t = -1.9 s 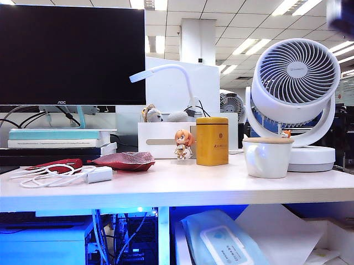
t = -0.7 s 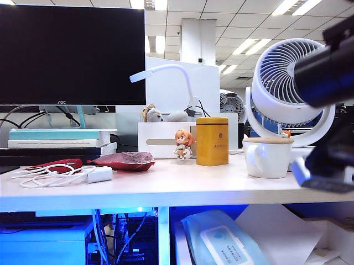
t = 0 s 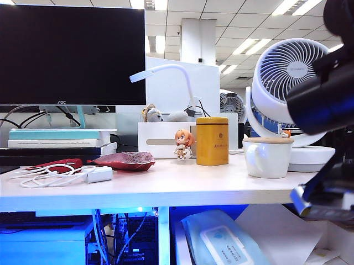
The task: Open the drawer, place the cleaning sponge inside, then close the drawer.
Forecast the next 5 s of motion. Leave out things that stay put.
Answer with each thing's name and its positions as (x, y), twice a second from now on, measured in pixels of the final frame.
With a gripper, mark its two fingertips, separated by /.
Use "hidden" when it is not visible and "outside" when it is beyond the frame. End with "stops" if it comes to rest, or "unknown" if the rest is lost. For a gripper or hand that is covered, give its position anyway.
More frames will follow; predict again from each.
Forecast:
white desk drawer: (270, 251) (270, 251) (270, 250) (268, 249) (266, 247) (265, 246) (263, 244) (261, 243) (259, 241) stops
yellow and green sponge: hidden hidden hidden hidden (306, 264) (297, 263) (291, 259) (285, 253) (279, 248) (275, 242) (272, 237)
robot's right gripper: outside outside outside outside outside outside outside outside outside outside (298, 263)/(299, 263)

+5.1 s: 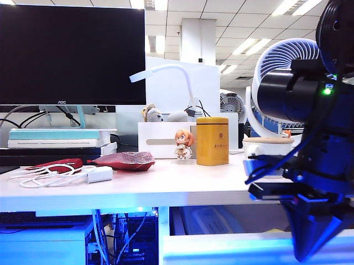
robot's right gripper: (296, 261)/(296, 261) (283, 249)/(283, 249) (278, 242)/(279, 242) (275, 247)/(276, 247) (269, 233)/(269, 233) (268, 222)/(269, 222) (269, 220)/(269, 220) (262, 218)/(263, 218) (253, 207)/(253, 207) (253, 207)/(253, 207) (252, 156)/(252, 156)

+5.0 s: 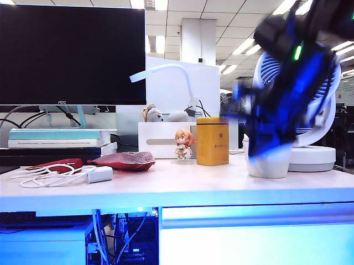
robot's right gripper: (252, 157)/(252, 157) (306, 9)/(306, 9) outside outside outside outside outside outside outside outside outside

